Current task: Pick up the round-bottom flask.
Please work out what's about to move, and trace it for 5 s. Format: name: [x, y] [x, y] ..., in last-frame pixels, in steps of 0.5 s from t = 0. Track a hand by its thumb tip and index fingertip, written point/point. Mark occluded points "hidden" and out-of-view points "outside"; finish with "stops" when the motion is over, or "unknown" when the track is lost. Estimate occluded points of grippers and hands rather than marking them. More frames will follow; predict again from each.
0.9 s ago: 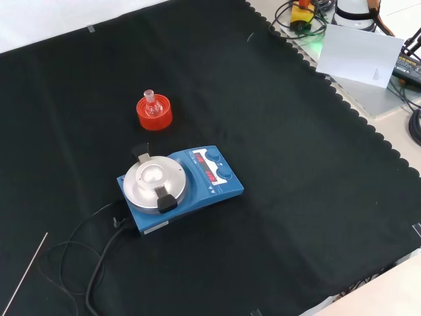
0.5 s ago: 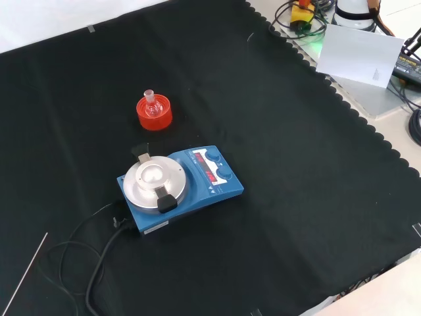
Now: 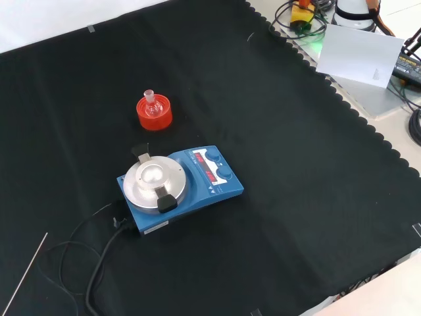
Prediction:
white robot hand: outside outside outside [166, 25]/[135, 20] [151, 39]/[122, 34] [143, 62]/[117, 57] [145, 71]/[115, 65] [153, 77]/[122, 70] [159, 84]/[128, 76] [158, 87]/[128, 81] [157, 91]/[129, 85]

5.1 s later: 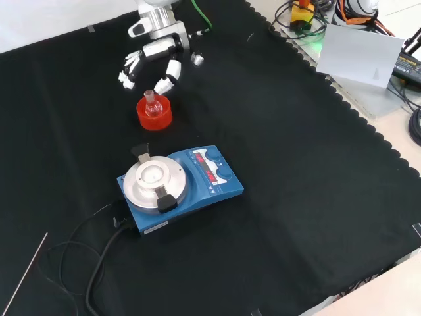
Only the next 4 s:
round-bottom glass flask: [153, 105] [153, 105] [153, 105] [153, 105] [153, 105] [152, 105] [152, 105] [149, 102] [147, 89]
white robot hand: [157, 92]/[129, 86] [157, 94]/[132, 89] [158, 96]/[134, 92] [158, 99]/[136, 95] [157, 100]/[137, 97] [156, 100]/[139, 96] [156, 100]/[142, 95] [155, 99]/[141, 92] [154, 87]/[140, 79]

